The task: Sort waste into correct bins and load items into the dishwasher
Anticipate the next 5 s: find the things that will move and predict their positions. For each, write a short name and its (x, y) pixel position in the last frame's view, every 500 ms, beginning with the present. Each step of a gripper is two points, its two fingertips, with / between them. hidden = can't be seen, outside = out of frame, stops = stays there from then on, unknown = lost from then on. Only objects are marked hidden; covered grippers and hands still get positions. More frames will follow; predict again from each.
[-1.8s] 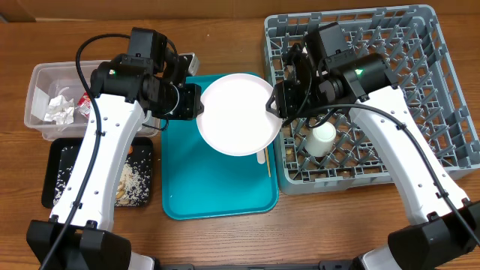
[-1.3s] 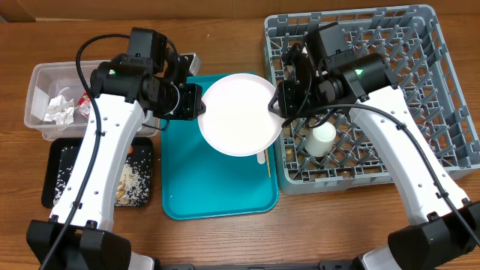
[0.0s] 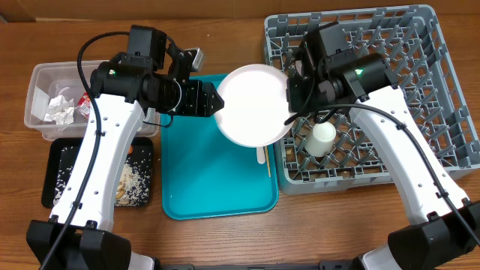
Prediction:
pale pink plate: (253, 106) (305, 67) (322, 59) (321, 64) (320, 68) (319, 71) hidden (319, 79) (318, 84) (317, 89) (316, 92)
robot's right gripper: (298, 99)/(298, 99) (340, 68)/(340, 68) (358, 61)/(358, 61) (371, 60)/(371, 60) (365, 68)/(365, 68) (354, 69)/(354, 69) (356, 71)/(356, 71) (351, 76)/(351, 76) (334, 82)/(339, 82) (323, 85)/(328, 85) (302, 91)/(328, 88)

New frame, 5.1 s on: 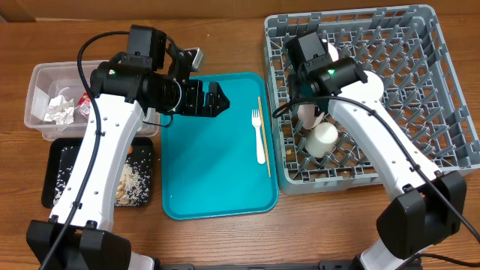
robot's left gripper: (196, 104)/(228, 104) (196, 104)/(228, 104) (196, 104)/(228, 104) (196, 103)/(228, 103) (158, 98)/(192, 91) (112, 102)/(141, 83) stops
robot's right gripper: (302, 93)/(328, 89) (305, 75)/(339, 72) (279, 84)/(317, 79) (261, 102)/(298, 98) (238, 122)/(272, 114) (224, 129)/(257, 119) (221, 133)/(255, 123) (234, 134)/(248, 130) (243, 139)/(256, 136) (247, 137)/(259, 134) (251, 133)/(264, 130)

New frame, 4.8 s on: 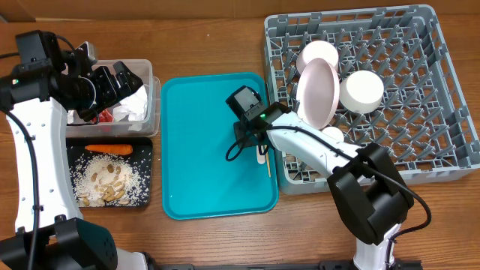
white plastic fork: (259, 137) (259, 137) (259, 137) (259, 137) (257, 137) (253, 138) (251, 138) (248, 134) (264, 114) (326, 91) (356, 104)
robot's right gripper: (248, 136)/(261, 133) (251, 131)/(263, 129) (252, 131)/(263, 129) (254, 136)/(266, 134) (250, 135)/(262, 134) (252, 134)/(257, 134) (253, 135)/(255, 135) (245, 125)/(248, 125) (257, 117)/(259, 117) (325, 85)/(328, 85) (357, 100)/(360, 100)

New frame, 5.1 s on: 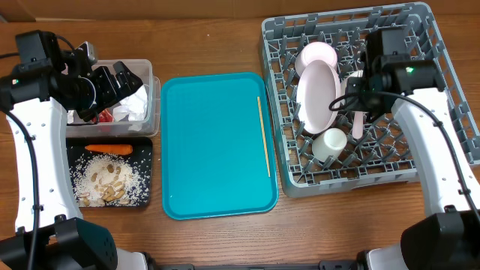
white plastic fork: (359, 106) (361, 120) (354, 130) (350, 136) stops
robot's right gripper: (358, 102)/(361, 102) (360, 113)/(364, 113) (354, 113)/(371, 111) (352, 102)/(364, 103) (285, 108)/(292, 107) (233, 125)/(238, 123) (244, 127)/(249, 126) (253, 125)/(253, 125) (258, 130)/(258, 130) (262, 134)/(262, 134) (264, 137)/(264, 137)

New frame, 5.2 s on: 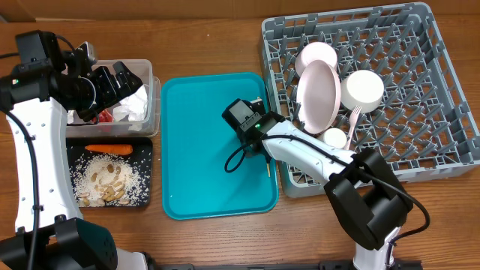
robot's right gripper: (267, 140)/(267, 140) (269, 142)/(269, 142) (266, 147)/(267, 146) (266, 148)/(268, 147) (250, 136)/(250, 135) (244, 142)/(245, 142) (247, 142)/(256, 140) (251, 143)/(261, 139) (257, 147)/(268, 144) (256, 148)/(271, 143) (251, 156)/(268, 148)

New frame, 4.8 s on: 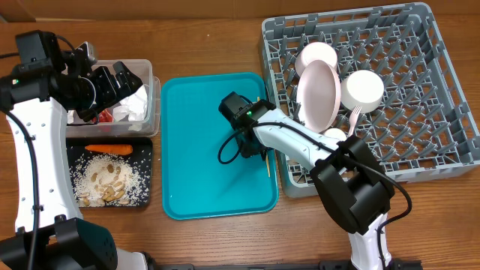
wooden chopstick: (264, 137) (253, 138) (243, 140) stops
robot's right gripper: (256, 149)/(270, 144) (234, 162)/(253, 154) (232, 150)/(253, 147) (218, 135)/(249, 136) (233, 137)/(255, 142) (235, 134)/(255, 138) (237, 135)/(254, 137) (241, 133)/(252, 134) (244, 133)/(251, 134) stops

